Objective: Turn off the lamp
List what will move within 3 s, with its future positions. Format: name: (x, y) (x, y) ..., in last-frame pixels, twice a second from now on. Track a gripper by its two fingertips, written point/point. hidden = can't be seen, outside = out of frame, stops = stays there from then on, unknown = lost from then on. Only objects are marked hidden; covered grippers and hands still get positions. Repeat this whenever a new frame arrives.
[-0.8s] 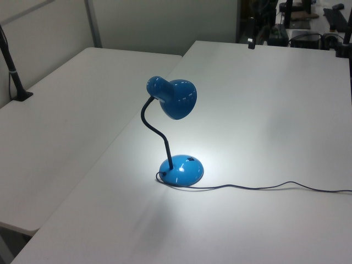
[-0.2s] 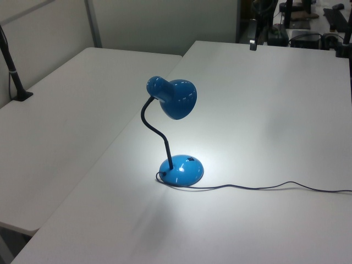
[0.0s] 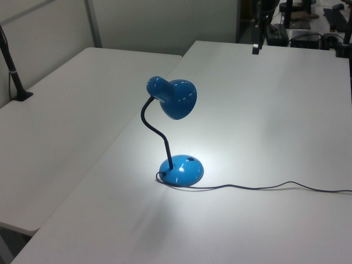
gripper: (258, 50)/(255, 55) (229, 96)/(229, 96) (203, 134)/(203, 134) (194, 157)/(195, 157) (193, 158)/(193, 158) (212, 133)/(212, 133) (264, 48)/(260, 53)

